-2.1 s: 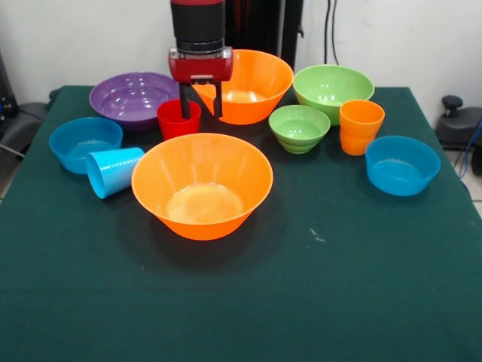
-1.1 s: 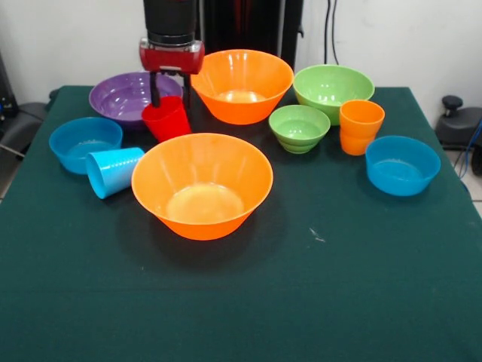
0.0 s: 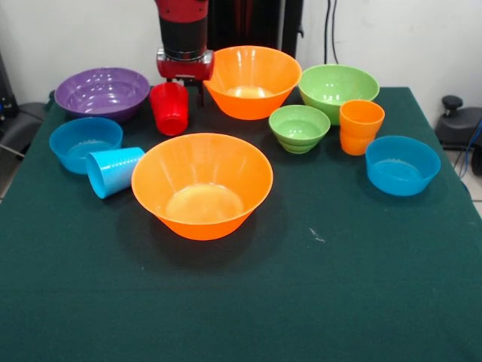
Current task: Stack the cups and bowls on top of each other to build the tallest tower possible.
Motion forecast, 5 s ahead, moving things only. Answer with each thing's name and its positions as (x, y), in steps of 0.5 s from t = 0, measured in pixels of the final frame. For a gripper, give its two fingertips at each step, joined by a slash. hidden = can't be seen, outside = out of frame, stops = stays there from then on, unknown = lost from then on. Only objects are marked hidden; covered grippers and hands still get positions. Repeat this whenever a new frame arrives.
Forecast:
red cup: (169, 109) (168, 109) (164, 110) (157, 114) (157, 115) (157, 105) (159, 85) (172, 76) (189, 90) (195, 113) (197, 122)
gripper: (200, 106)/(179, 105) (198, 107)/(178, 106) (191, 108)/(171, 106) (182, 108)/(170, 107) (182, 109)/(182, 109) (182, 106)/(182, 106) (182, 84)/(182, 84) (192, 71)/(192, 71) (213, 77)/(213, 77) (218, 103)/(218, 103) (220, 112)/(220, 112)

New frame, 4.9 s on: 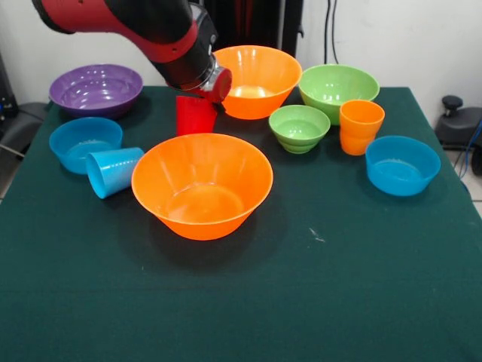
red cup: (196, 121) (201, 122) (209, 95) (204, 89) (202, 104) (202, 132) (202, 138) (208, 140) (212, 157) (211, 168) (208, 170)
large orange bowl: (202, 186) (202, 186) (202, 186) (202, 186) (204, 182) (211, 173) (215, 175) (214, 179) (204, 179) stops
gripper: (220, 112)/(220, 112) (226, 114)/(226, 114) (235, 84)/(235, 84) (232, 72)/(232, 72) (227, 99)/(227, 99) (227, 119)/(227, 119) (228, 128)/(228, 128) (234, 131)/(234, 131) (242, 143)/(242, 143) (238, 161)/(238, 161) (240, 164)/(234, 162)

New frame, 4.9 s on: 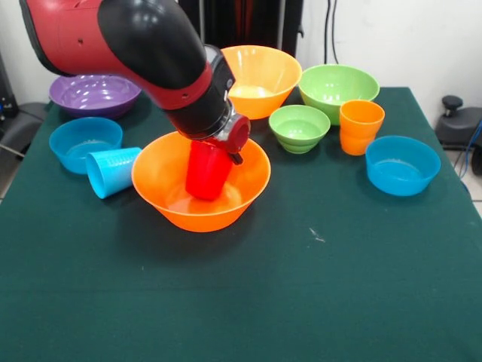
red cup: (209, 171) (207, 168) (204, 165) (212, 169) (217, 186) (211, 172) (212, 183) (213, 188) (211, 182) stops
gripper: (237, 163)/(237, 163) (245, 166)/(225, 158) (232, 147)/(211, 140) (220, 118)/(198, 111) (213, 147)/(192, 139) (225, 160)/(205, 153) (236, 162)/(215, 155) (227, 154)/(227, 154) (225, 152)/(225, 152) (233, 154)/(212, 147) (223, 162)/(200, 154)

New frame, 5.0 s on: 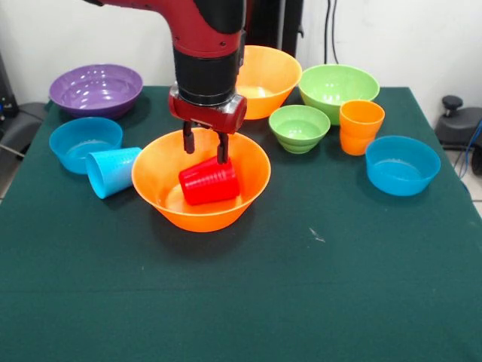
gripper: (221, 163)/(198, 155) (216, 161)/(191, 152) (205, 156)/(180, 146) (212, 152)/(187, 143) (223, 148)/(198, 139) (203, 156)/(178, 146) (199, 169)/(175, 159) (205, 171)/(181, 161) (213, 171)/(189, 162) (216, 171)/(192, 161) (223, 165)/(199, 155)

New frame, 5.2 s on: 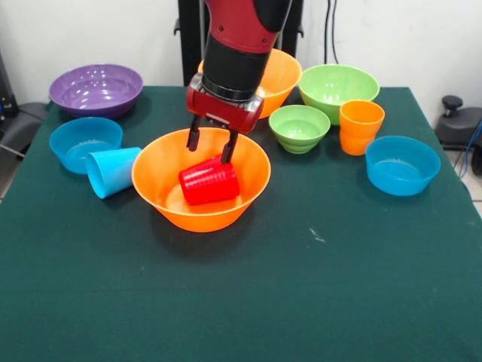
large orange bowl: (249, 81) (249, 81) (249, 81) (249, 81) (249, 81) (249, 78) (242, 66) stops
gripper: (224, 163)/(200, 153) (226, 157)/(202, 148) (235, 125)/(211, 115) (241, 96)/(218, 87) (251, 104)/(230, 97) (276, 101)/(256, 96) (283, 66)/(264, 62) (270, 62)/(250, 58) (262, 56)/(243, 52) (268, 50)/(249, 45) (273, 56)/(255, 51)

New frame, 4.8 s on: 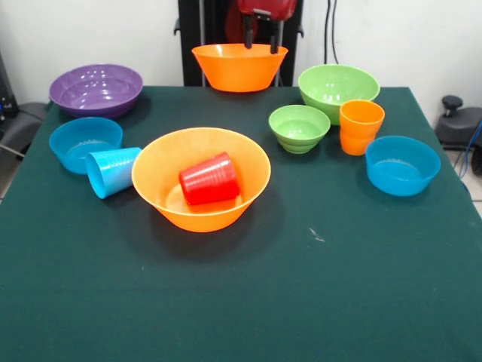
large orange bowl: (240, 67) (240, 67) (227, 66) (225, 66) (225, 66) (218, 70) (209, 78) (202, 83) (201, 90) (203, 87) (215, 87)
gripper: (273, 52)/(254, 48) (269, 60)/(252, 55) (259, 61)/(259, 61) (258, 61)/(258, 61) (255, 56)/(255, 56) (248, 70)/(248, 70) (239, 93)/(239, 93) (235, 84)/(235, 84) (227, 67)/(227, 67) (224, 53)/(224, 53) (245, 56)/(245, 56)

